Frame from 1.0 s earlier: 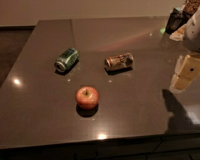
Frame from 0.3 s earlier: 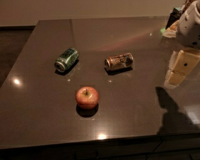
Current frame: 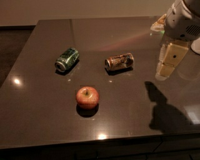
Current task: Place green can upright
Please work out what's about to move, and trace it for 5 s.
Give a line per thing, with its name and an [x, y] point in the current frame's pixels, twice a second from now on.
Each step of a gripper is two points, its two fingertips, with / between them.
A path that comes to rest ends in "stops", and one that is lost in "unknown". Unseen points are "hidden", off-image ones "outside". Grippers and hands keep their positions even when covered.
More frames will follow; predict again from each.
robot gripper: [160, 79]/[152, 29] [141, 71]/[130, 25] [126, 66]/[109, 25] [113, 64]/[90, 26] [102, 62]/[73, 30] [91, 64]/[58, 37] [83, 64]/[47, 41] [81, 65]/[45, 46] [78, 67]/[43, 51] [73, 66]/[51, 57] [69, 65]/[54, 58]

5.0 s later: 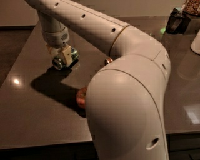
green can: [65, 59] [63, 52] [61, 45] [57, 44] [54, 45] [51, 45] [49, 45] [48, 46] [48, 47] [48, 48] [48, 50]
robot gripper: [69, 65]/[54, 58] [65, 59]/[53, 50] [61, 51]/[50, 43] [53, 49]/[49, 37] [47, 47]/[47, 35] [43, 46]/[45, 35] [41, 46]/[44, 35] [40, 47]/[44, 36] [41, 48]/[45, 37] [42, 48]/[46, 38] [41, 49]/[47, 38]

